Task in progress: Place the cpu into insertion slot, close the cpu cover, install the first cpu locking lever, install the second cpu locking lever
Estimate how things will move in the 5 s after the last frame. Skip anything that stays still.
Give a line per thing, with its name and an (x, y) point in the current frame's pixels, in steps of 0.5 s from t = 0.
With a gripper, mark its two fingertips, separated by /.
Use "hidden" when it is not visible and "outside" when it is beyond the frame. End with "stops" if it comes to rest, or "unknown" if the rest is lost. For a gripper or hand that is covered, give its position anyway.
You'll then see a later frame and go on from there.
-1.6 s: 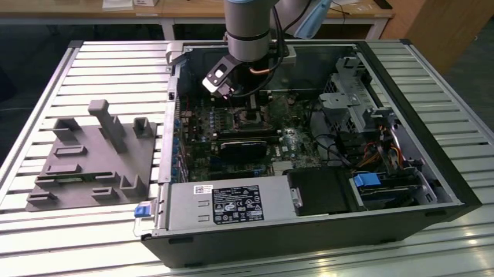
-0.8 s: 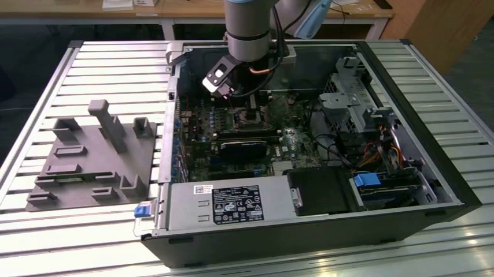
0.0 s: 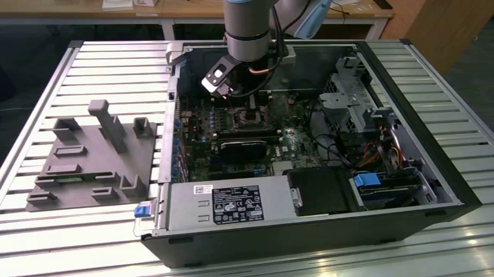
metal cpu locking lever: (268, 115) (268, 115) (268, 115) (268, 115) (270, 115) (272, 115) (275, 115) (277, 116) stops
gripper: (251, 120)/(251, 120) (251, 120)/(251, 120) (251, 120)/(251, 120) (251, 120)/(251, 120) (251, 119)/(251, 119) (252, 117)/(251, 117) (252, 114)/(252, 114) (252, 111)/(252, 111) (252, 108)/(252, 108) stops

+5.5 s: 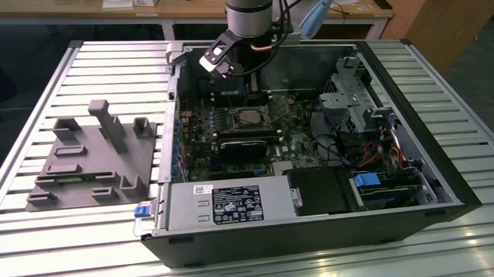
gripper: (253, 107)/(253, 107) (253, 105)/(253, 105) (253, 103)/(253, 103) (253, 102)/(253, 102) (255, 102)/(255, 102) (261, 102)/(261, 102) (268, 101)/(268, 101) (276, 101)/(276, 101) (283, 101)/(283, 101) (289, 100)/(289, 100) (294, 100)/(294, 100)

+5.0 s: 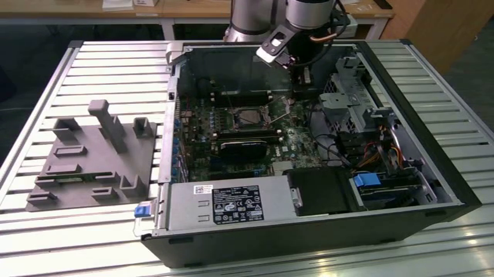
gripper: (294, 100)/(294, 100) (297, 100)/(297, 100) (298, 102)/(298, 102) (298, 104)/(298, 104) (297, 106)/(297, 106) (296, 108)/(296, 108) (296, 109)/(296, 109) (295, 109)/(295, 109) (294, 109)/(294, 109) (288, 109)/(288, 109) (288, 109)/(288, 109)

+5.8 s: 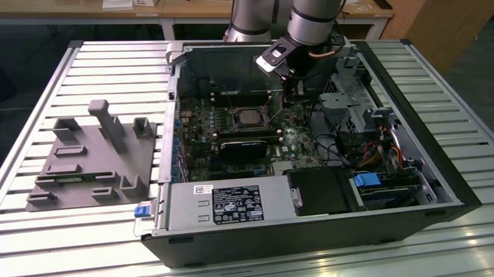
metal cpu locking lever: (276, 115) (273, 112) (268, 111) (263, 110) (259, 114) (255, 118) stops
gripper: (285, 110)/(285, 110) (280, 110)/(280, 110) (275, 110)/(275, 110) (270, 110)/(270, 110) (268, 110)/(268, 110) (267, 110)/(267, 110) (264, 111)/(264, 111) (261, 111)/(261, 111) (257, 112)/(257, 112) (254, 112)/(254, 112) (252, 112)/(252, 112)

